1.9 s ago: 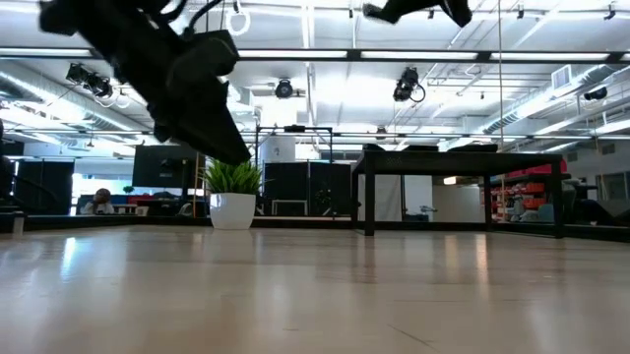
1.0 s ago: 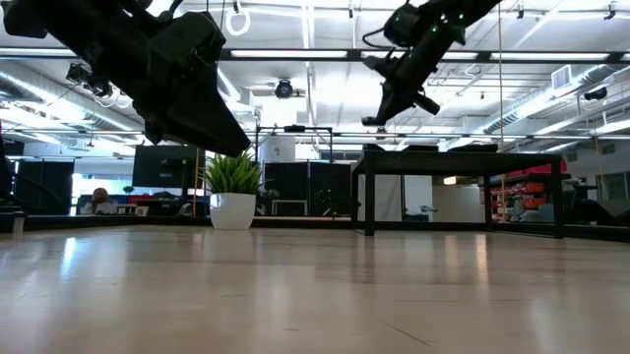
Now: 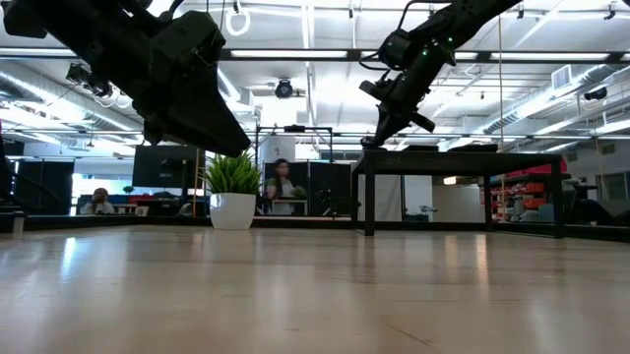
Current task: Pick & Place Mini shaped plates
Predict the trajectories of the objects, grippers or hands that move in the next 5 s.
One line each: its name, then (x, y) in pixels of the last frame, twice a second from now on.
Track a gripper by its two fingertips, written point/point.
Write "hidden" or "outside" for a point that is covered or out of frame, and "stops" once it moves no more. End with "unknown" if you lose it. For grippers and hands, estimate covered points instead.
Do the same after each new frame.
robot's left gripper: (239, 154)/(247, 146) (239, 154)/(247, 146) (239, 154)/(247, 146) (239, 154)/(247, 146) (239, 153)/(247, 146) (239, 154)/(247, 146) (234, 152)/(241, 143) (236, 150)/(244, 141) (240, 152)/(248, 143) (234, 90)/(239, 77) (172, 65)/(173, 57)
robot's right gripper: (375, 141)/(376, 141) (375, 142)/(381, 144) (376, 132)/(383, 136) (386, 136)/(387, 136) (389, 150)/(389, 150) (396, 110)/(396, 110) outside outside (510, 26)/(510, 27) (493, 91)/(493, 91) (488, 98)/(487, 99)

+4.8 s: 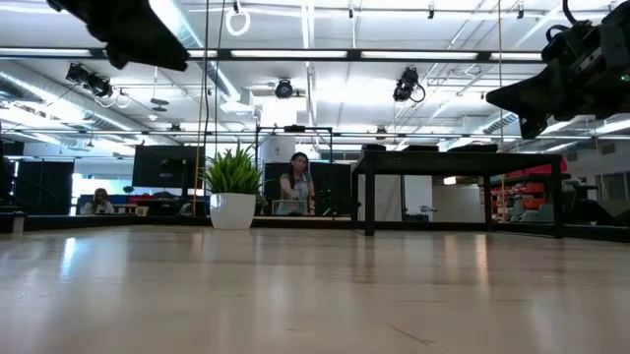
robot's left gripper: (189, 67)/(190, 57) (149, 81)/(146, 73) (147, 54)/(147, 54) (160, 81)/(160, 81) (161, 94)/(159, 92) (161, 89)/(159, 86) stops

